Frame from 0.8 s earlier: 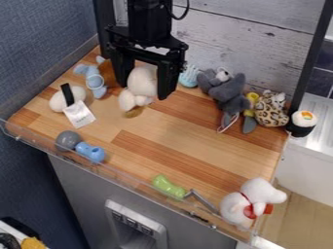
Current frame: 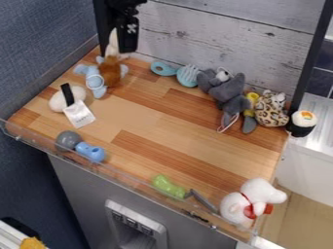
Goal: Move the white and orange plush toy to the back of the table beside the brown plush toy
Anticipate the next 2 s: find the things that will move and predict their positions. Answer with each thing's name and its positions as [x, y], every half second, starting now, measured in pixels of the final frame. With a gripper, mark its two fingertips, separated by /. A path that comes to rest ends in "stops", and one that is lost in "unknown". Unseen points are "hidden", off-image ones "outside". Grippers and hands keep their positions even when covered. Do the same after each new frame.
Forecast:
white and orange plush toy: [117, 46] [115, 36] [117, 42] [113, 58] [127, 60]
brown and blue plush toy: [102, 76] [102, 76] [102, 76] [99, 83] [99, 82]
black robot gripper: [106, 52]/[127, 52] [114, 35]/[107, 42] [114, 41]/[108, 49] [107, 51]/[100, 60] [88, 56]/[81, 70]

